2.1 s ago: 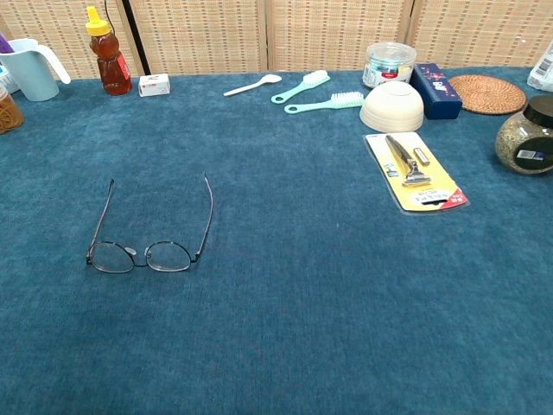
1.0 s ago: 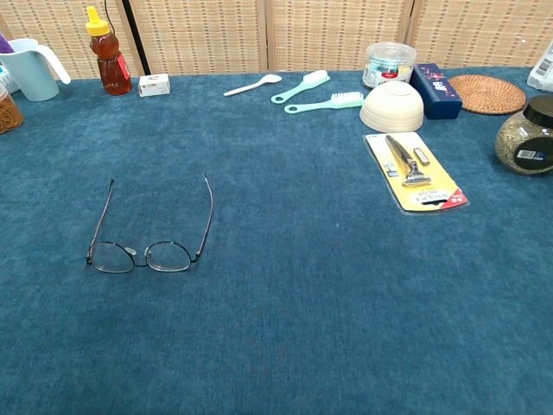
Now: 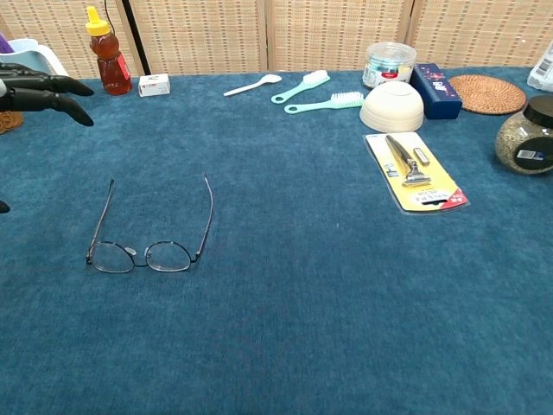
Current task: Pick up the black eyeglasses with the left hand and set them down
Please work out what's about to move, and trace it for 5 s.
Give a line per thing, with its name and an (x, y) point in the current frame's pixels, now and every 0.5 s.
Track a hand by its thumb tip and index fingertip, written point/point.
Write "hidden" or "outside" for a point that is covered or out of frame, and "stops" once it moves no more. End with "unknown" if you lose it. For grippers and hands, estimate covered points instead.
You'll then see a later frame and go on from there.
black eyeglasses: (148, 238) (148, 238) (148, 238) (149, 237) (155, 235) (164, 231) (168, 229) (165, 229) (162, 230) (157, 232) (150, 234)
five-fingered robot hand: (8, 209)/(92, 124) (61, 247)/(152, 169) (96, 261)/(188, 188) (117, 264)/(207, 196) (132, 262)/(216, 206) (141, 259)/(224, 212) (146, 260)/(232, 218) (145, 262)/(227, 225) (142, 262)/(214, 230) (141, 262)/(196, 235) (133, 262)/(173, 237)

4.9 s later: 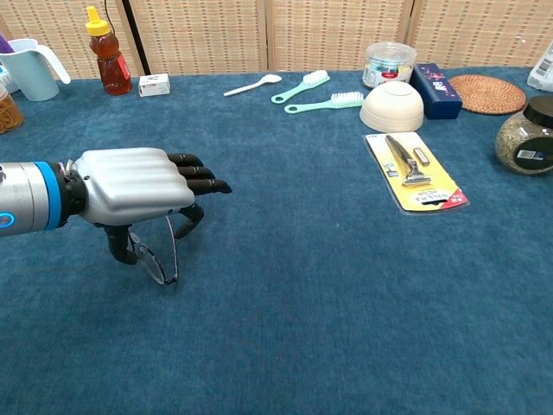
black eyeglasses: (152, 234) (145, 234) (141, 237) (156, 238) (156, 238) (156, 238) (154, 237) (154, 235) (159, 231) stops
five-fingered robot hand: (134, 262)/(176, 237) (130, 262)/(162, 238) (128, 260)/(151, 239) (137, 253)/(167, 226) (127, 250)/(192, 211) (113, 262)/(178, 226) (126, 265)/(175, 237) (131, 258)/(165, 238) (134, 246)/(178, 214) (121, 238)/(182, 177) (117, 234)/(175, 164)

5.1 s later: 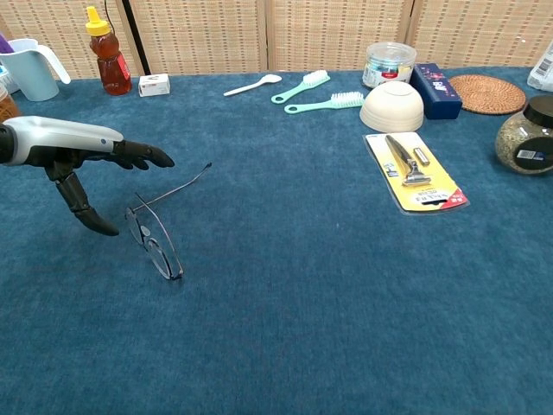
black eyeglasses: (160, 231) (160, 231) (162, 231) (170, 230) (177, 232) (178, 233) (178, 233) (178, 233) (178, 233) (179, 233) (169, 238)
five-fingered robot hand: (118, 233)/(173, 165) (152, 207)/(186, 150) (193, 204)/(219, 154) (220, 216)/(248, 165) (233, 233)/(268, 179) (212, 241)/(261, 182) (166, 235)/(233, 173) (145, 239)/(205, 188) (153, 252)/(206, 208) (157, 252)/(202, 214) (152, 255)/(184, 222)

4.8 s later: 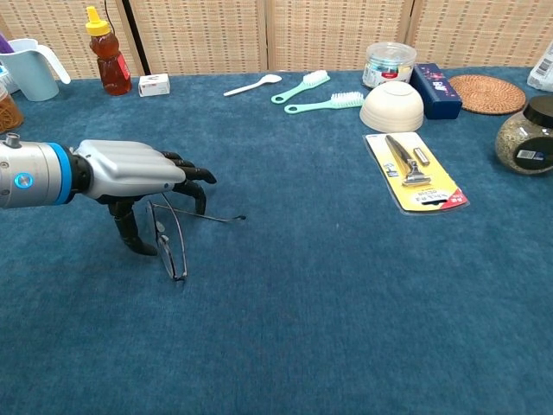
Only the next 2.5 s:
black eyeglasses: (178, 235) (155, 243) (152, 249) stops
five-fingered robot hand: (156, 253)/(200, 215) (147, 257)/(161, 232) (146, 254)/(169, 221) (132, 231)/(189, 170) (66, 183)/(116, 95) outside

